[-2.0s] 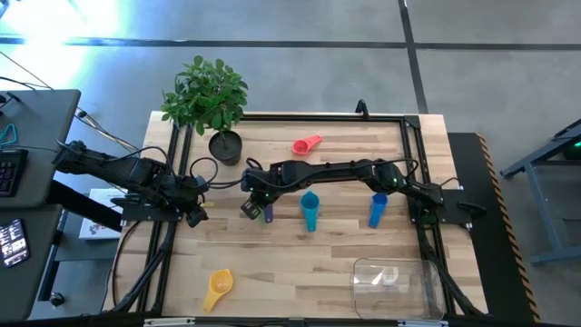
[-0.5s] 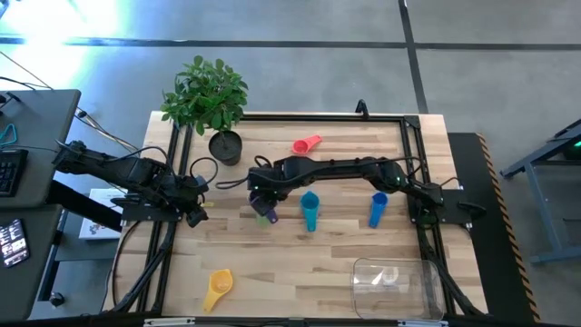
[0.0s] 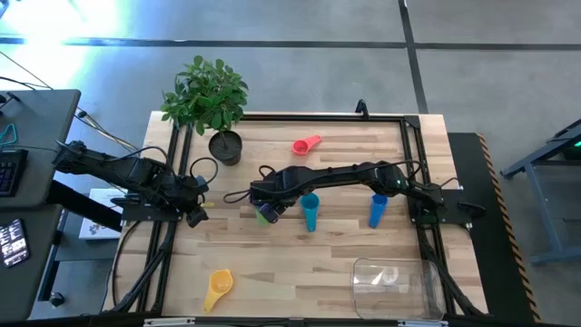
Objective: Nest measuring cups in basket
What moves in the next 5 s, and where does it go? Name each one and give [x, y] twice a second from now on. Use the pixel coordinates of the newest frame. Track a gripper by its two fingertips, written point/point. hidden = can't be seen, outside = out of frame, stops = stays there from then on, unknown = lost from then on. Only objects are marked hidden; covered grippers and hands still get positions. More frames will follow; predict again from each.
robot's right gripper: [280, 203]/[286, 198] [277, 212]/[284, 206] [269, 215]/[275, 210] [268, 209]/[274, 203] [269, 204]/[274, 199] [265, 209]/[270, 206] [267, 213]/[272, 209] [266, 217]/[271, 214] [265, 218]/[270, 215] [267, 218]/[268, 217] [265, 218]/[265, 218]

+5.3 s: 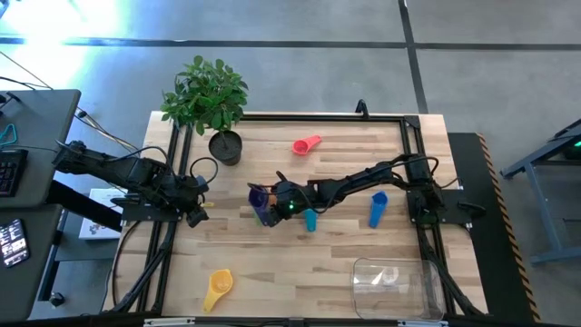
robot's right gripper: [264, 218]/[264, 218] [263, 213]/[263, 213] [255, 205]/[255, 205] [256, 209]/[256, 209] [256, 211]/[256, 211] [257, 209]/[258, 209] [256, 210]/[259, 210] [255, 216]/[259, 217] [257, 219]/[261, 221] [257, 215]/[262, 216] [257, 213]/[262, 214]

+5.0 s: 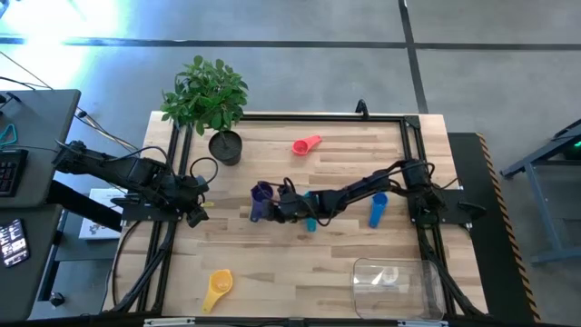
robot's left gripper: [206, 216]/[207, 218] [206, 216]/[207, 218] [206, 216]/[207, 218] [206, 216]/[207, 218] [210, 210]/[211, 213] [212, 210]/[214, 212] [214, 213]/[216, 214] [233, 230]/[234, 230] [236, 238]/[236, 239] [222, 256]/[223, 259] [215, 271]/[216, 274]
robot's right gripper: [257, 213]/[262, 214] [253, 214]/[258, 214] [252, 221]/[258, 221] [248, 214]/[252, 214] [236, 198]/[239, 195] [258, 167]/[261, 162] [294, 147]/[297, 141] [311, 138]/[316, 132] [317, 136]/[321, 130] [320, 140]/[324, 133] [322, 140]/[327, 133]

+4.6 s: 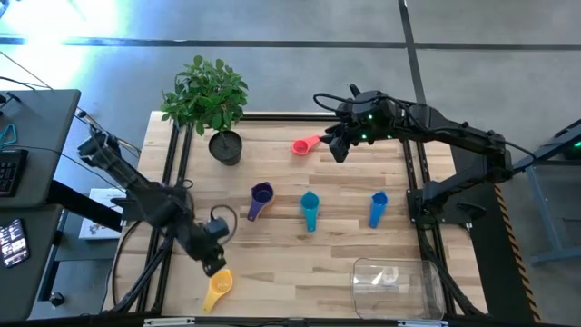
yellow measuring cup: [218, 288] [218, 288] [217, 289] [217, 289] [217, 292] [217, 295] [217, 295] [218, 296] [218, 295] [220, 292] [231, 279]
robot's left gripper: [221, 261]/[222, 263] [215, 271]/[216, 274] [217, 271]/[218, 274] [217, 271]/[219, 274] [219, 274]/[221, 278] [220, 272]/[222, 276] [220, 273]/[221, 276] [212, 275]/[214, 278] [211, 272]/[212, 275] [213, 274]/[213, 274] [229, 260]/[229, 260]

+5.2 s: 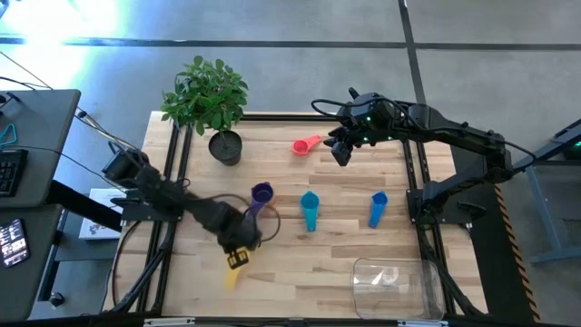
yellow measuring cup: [236, 266] [247, 227] [251, 203] [254, 201] [257, 200] stops
robot's left gripper: [234, 247]/[234, 247] [247, 211]/[247, 211] [250, 187]/[250, 187] [254, 183]/[254, 183] [257, 182]/[257, 183] [257, 181]/[257, 183] [257, 179]/[258, 182] [255, 174]/[256, 177] [242, 166]/[244, 169] [227, 166]/[229, 169] [219, 164]/[221, 167]
robot's right gripper: [324, 143]/[329, 135] [324, 142]/[329, 135] [325, 139]/[330, 132] [325, 138]/[330, 132] [326, 136]/[331, 130] [326, 136]/[331, 130] [325, 136]/[331, 130] [337, 145]/[343, 141] [337, 163]/[344, 159] [329, 176]/[336, 172] [318, 190]/[325, 185]

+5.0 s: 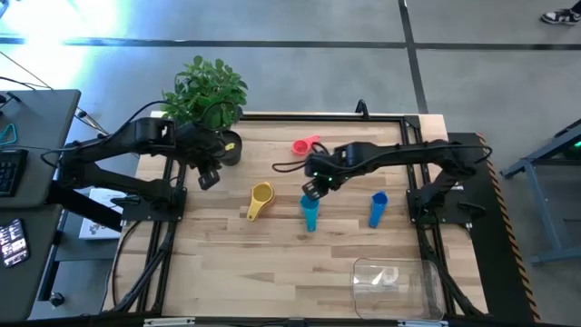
teal measuring cup: [310, 209] [310, 210] [311, 211] [311, 213] [302, 219] [278, 217] [259, 203] [253, 191] [253, 190] [256, 196] [259, 203]
robot's left gripper: [219, 164]/[221, 167] [216, 161]/[217, 164] [216, 160]/[217, 163] [216, 160]/[217, 163] [210, 161]/[211, 164] [206, 163]/[207, 166] [202, 162]/[203, 165] stops
robot's right gripper: [318, 190]/[325, 185] [316, 196]/[323, 191] [315, 200]/[322, 195] [318, 201]/[318, 200] [311, 207]/[311, 207] [279, 206]/[279, 206] [265, 191]/[265, 191] [262, 174]/[262, 174] [263, 189]/[263, 189] [270, 194]/[270, 194] [269, 193]/[270, 193]

